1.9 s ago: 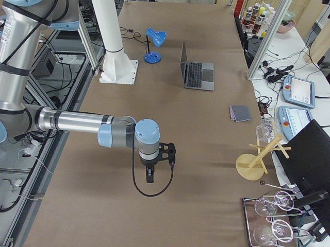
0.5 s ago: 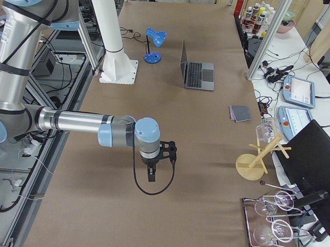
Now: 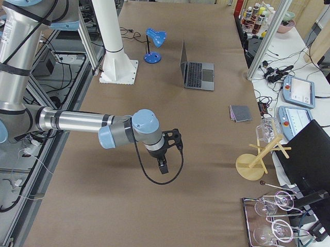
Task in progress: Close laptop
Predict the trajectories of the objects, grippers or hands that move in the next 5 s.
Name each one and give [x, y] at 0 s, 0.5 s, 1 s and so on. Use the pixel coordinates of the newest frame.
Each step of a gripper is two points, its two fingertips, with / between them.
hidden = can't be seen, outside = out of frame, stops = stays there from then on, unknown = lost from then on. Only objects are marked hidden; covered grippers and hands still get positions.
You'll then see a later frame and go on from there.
robot's left gripper: outside outside outside outside outside outside [192, 8]/[188, 8] [187, 22]/[186, 21] [178, 35]/[178, 35] [173, 43]/[173, 43] [174, 45]/[174, 45]
robot's right gripper: [162, 153]/[166, 170] [172, 146]/[178, 163] [172, 142]/[178, 159] [170, 137]/[177, 154] [172, 130]/[176, 146] [174, 116]/[176, 130] [175, 98]/[175, 109] [172, 90]/[172, 91] [164, 80]/[164, 80] [162, 70]/[162, 70] [165, 65]/[165, 65]

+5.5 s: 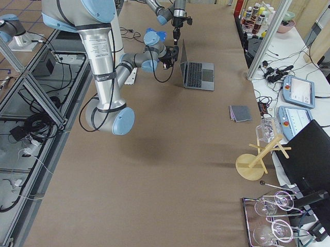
robot's left gripper: [177, 46]/[177, 46] [182, 45]/[182, 45] [188, 44]/[188, 44] [192, 45]/[192, 45] [197, 47]/[197, 47] [202, 51]/[202, 51] [207, 55]/[207, 55] [210, 60]/[210, 60] [210, 59]/[210, 59] [206, 46]/[206, 46] [203, 21]/[202, 24]
robot's right gripper: [173, 67]/[173, 67] [177, 67]/[177, 67] [182, 65]/[182, 65] [190, 66]/[190, 66] [198, 68]/[198, 68] [203, 71]/[203, 71] [206, 75]/[206, 75] [209, 83]/[209, 83] [210, 80]/[210, 80] [206, 81]/[206, 81] [207, 95]/[207, 98]

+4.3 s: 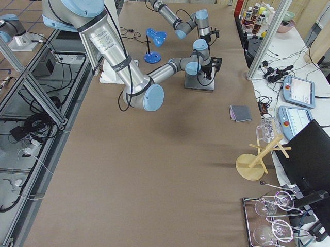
robot's left gripper: [209, 54]/[209, 54] [204, 34]/[204, 35] [202, 10]/[199, 14] outside/[193, 2] outside/[184, 2] outside/[181, 3] stops
robot's right gripper: [208, 78]/[208, 78] [207, 87]/[207, 87] [204, 107]/[206, 115] [186, 140]/[189, 155] [163, 162]/[162, 179] [156, 167]/[154, 184] [152, 163]/[150, 181] stops

